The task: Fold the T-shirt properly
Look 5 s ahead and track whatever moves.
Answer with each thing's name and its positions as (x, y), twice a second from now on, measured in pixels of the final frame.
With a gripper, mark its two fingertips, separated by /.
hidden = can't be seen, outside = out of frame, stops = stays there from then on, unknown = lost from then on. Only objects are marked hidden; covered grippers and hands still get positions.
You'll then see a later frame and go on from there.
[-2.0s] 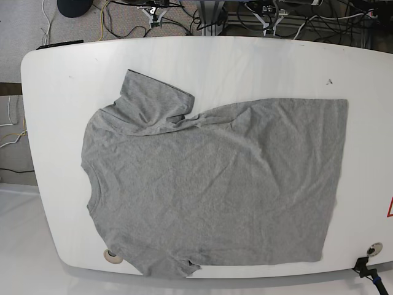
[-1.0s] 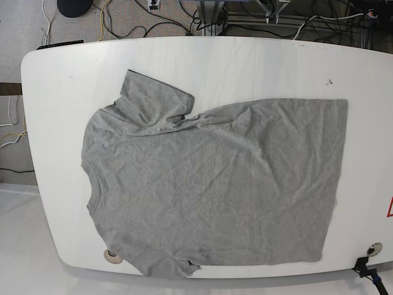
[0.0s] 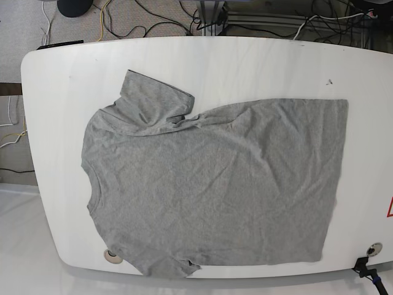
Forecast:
robot's left gripper: outside outside (315, 8)/(315, 8) (320, 30)/(320, 30) (335, 56)/(334, 56) (347, 81)/(347, 81) (351, 97)/(351, 97) (349, 102)/(337, 100) (359, 101)/(343, 99) (362, 99)/(345, 99) (359, 99)/(343, 100)
robot's right gripper: outside outside outside (120, 3)/(120, 3) (119, 27)/(119, 27) (111, 56)/(111, 56) (137, 76)/(136, 76) (147, 71)/(147, 71) (153, 80)/(143, 84) (152, 81)/(143, 84) (150, 83)/(143, 86)

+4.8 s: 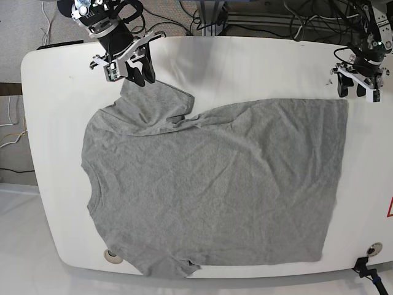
robot's left gripper: (358, 97)/(343, 98) (357, 99)/(341, 100) (353, 111)/(338, 112) (346, 125)/(331, 126) (343, 121)/(328, 123) (333, 131)/(332, 131) (331, 135)/(330, 135) (332, 133)/(332, 133) (329, 111)/(328, 111) (337, 115)/(328, 115) (355, 123)/(342, 123)
robot's right gripper: (151, 82)/(143, 84) (150, 83)/(142, 86) (149, 83)/(141, 85) (149, 82)/(141, 85) (147, 82)/(139, 85) (124, 80)/(116, 81) (122, 109)/(110, 111) (135, 122)/(124, 124) (141, 117)/(131, 119) stops

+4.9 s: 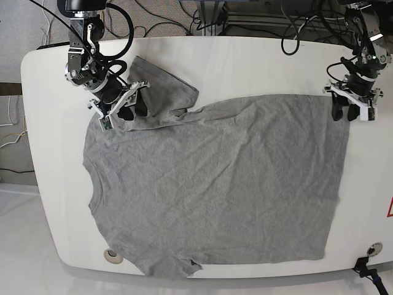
grey T-shirt: (211, 178) (211, 178) (211, 178) (211, 178) (211, 178) (211, 178) (211, 178) (211, 178) (211, 177) (212, 173) (215, 167)
robot's left gripper: (346, 121)/(334, 121) (369, 106)/(353, 108) (358, 101)/(344, 105) (344, 110)/(329, 112) (342, 118)/(329, 121) (334, 117)/(334, 117) (334, 117)/(334, 117) (334, 116)/(334, 116) (334, 116)/(334, 116) (335, 114)/(335, 114) (340, 93)/(340, 93)
robot's right gripper: (142, 117)/(131, 121) (142, 118)/(130, 121) (142, 118)/(131, 121) (142, 118)/(131, 121) (143, 114)/(131, 117) (135, 117)/(123, 120) (118, 86)/(107, 86) (133, 73)/(122, 72) (147, 80)/(137, 81) (141, 77)/(141, 77) (134, 68)/(133, 68)

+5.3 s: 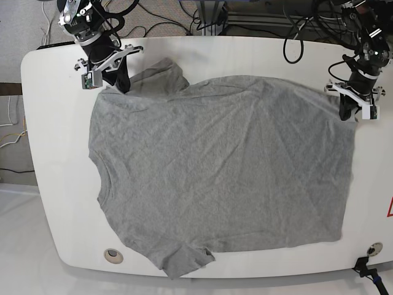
grey T-shirt: (217, 165) (220, 174) (221, 183) (221, 190) (220, 194) stops
robot's left gripper: (343, 120)/(343, 120) (334, 130)/(334, 130) (339, 149)/(339, 149) (345, 167)/(345, 167) (350, 180)/(349, 180) (355, 181)/(350, 182) (381, 178)/(366, 182) (378, 157)/(361, 158) (369, 152)/(352, 153) (369, 152)/(352, 153) (361, 149)/(345, 151)
robot's right gripper: (126, 93)/(126, 93) (120, 137)/(120, 137) (118, 153)/(118, 153) (122, 172)/(122, 172) (123, 191)/(122, 191) (122, 194)/(121, 194) (116, 181)/(91, 184) (111, 145)/(86, 150) (112, 146)/(88, 148) (101, 146)/(100, 146) (101, 146)/(100, 146)

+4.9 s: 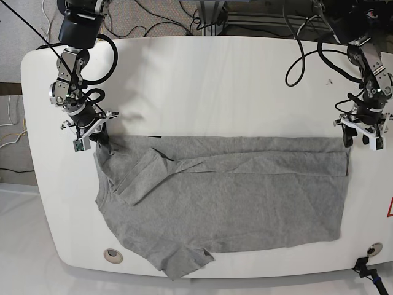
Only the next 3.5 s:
grey T-shirt: (219, 195) (219, 195) (219, 195) (219, 189) (218, 164) (217, 135) (216, 128) (216, 128)
robot's left gripper: (364, 148)/(348, 150) (361, 148)/(346, 151) (348, 151)/(333, 153) (342, 147)/(341, 147) (345, 115)/(344, 115) (345, 78)/(344, 77) (342, 71)/(340, 71) (350, 77)/(334, 74)
robot's right gripper: (101, 146)/(100, 146) (102, 146)/(101, 146) (103, 146)/(101, 146) (104, 140)/(102, 140) (104, 97)/(103, 98) (92, 70)/(91, 71) (94, 65)/(92, 65) (97, 66)/(90, 67)

